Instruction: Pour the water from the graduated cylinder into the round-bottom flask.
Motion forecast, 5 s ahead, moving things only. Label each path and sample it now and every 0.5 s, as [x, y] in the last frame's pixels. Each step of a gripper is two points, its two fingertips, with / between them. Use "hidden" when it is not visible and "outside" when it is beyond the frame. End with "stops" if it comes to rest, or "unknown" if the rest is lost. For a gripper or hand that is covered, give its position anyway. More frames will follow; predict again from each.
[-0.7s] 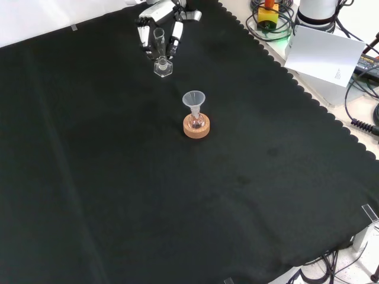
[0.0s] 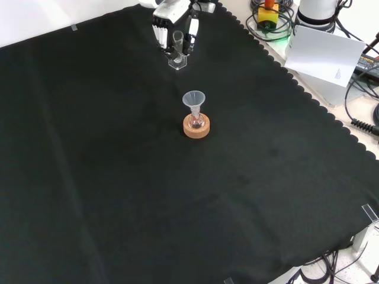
clear glass graduated cylinder: [178, 51] [185, 56] [192, 61] [191, 61] [192, 63] [192, 65] [192, 67] [193, 68] [195, 70] stops
white and black two-finger gripper: [171, 57]/[185, 54] [179, 64]/[192, 59] [186, 70]/[200, 64] [184, 70]/[198, 64] [185, 72]/[199, 65] [185, 74]/[199, 67] [185, 76]/[199, 68] [185, 78]/[199, 70] [188, 80]/[202, 72] stops

